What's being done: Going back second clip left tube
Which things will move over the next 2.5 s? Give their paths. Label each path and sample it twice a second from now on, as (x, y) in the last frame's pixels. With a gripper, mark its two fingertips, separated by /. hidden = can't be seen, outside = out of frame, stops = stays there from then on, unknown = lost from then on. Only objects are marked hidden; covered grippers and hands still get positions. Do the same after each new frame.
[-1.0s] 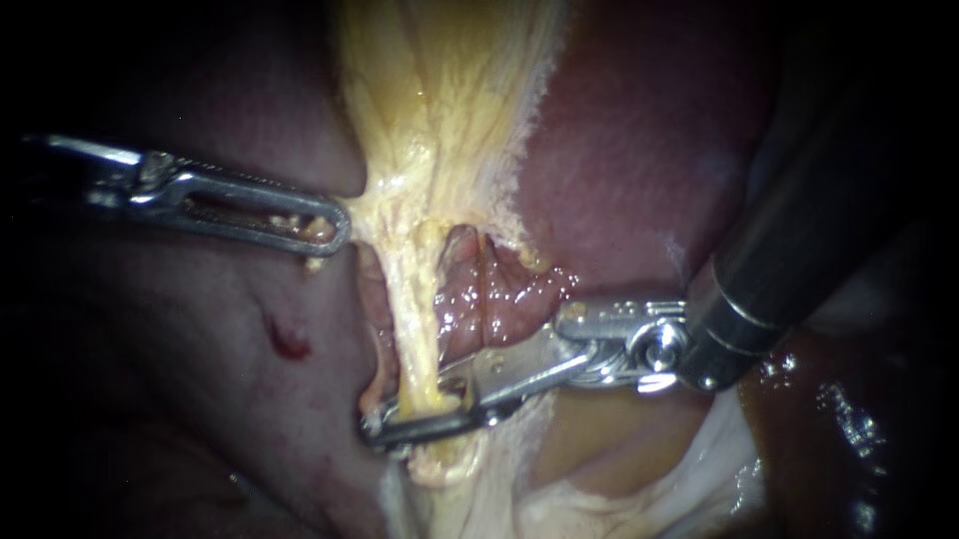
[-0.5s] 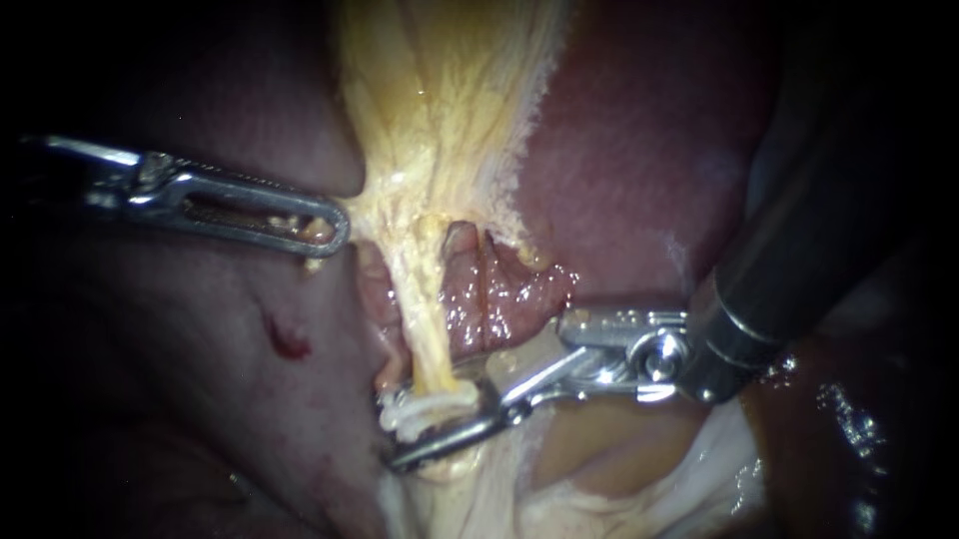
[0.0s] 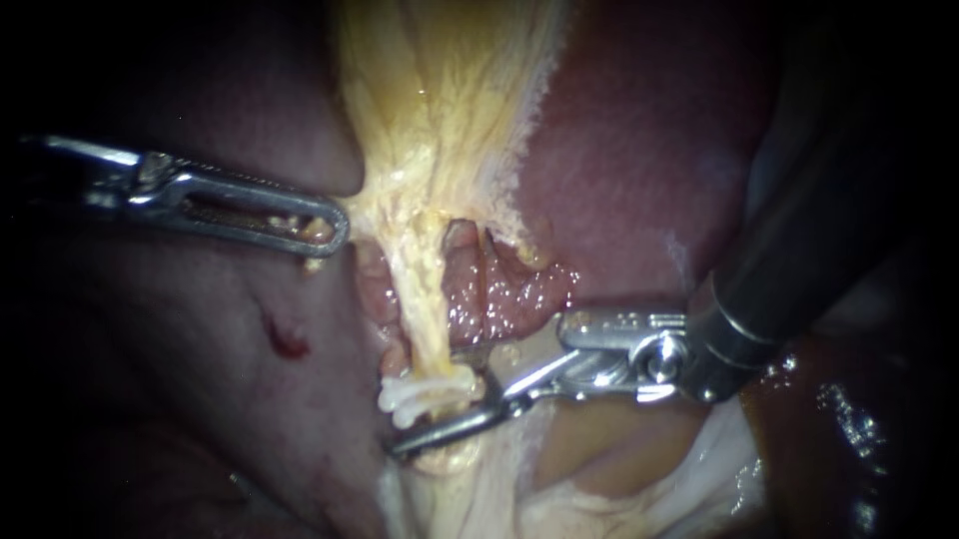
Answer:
white surgical clip: (427, 389) (415, 374) (415, 377) (418, 377) (427, 376) (436, 376)
pale yellow tube (cystic duct): (427, 329) (421, 326) (421, 326) (425, 327) (439, 327) (453, 328)
left gripper: (348, 222)/(345, 231) (346, 222)/(343, 231) (345, 222)/(342, 231) (355, 223)/(352, 232) (398, 232)/(395, 241) (441, 241)/(437, 250)
right gripper: (394, 373)/(391, 451) (415, 323)/(403, 412) (483, 308)/(488, 399) (552, 269)/(559, 365) (561, 264)/(569, 360) (569, 259)/(578, 356)

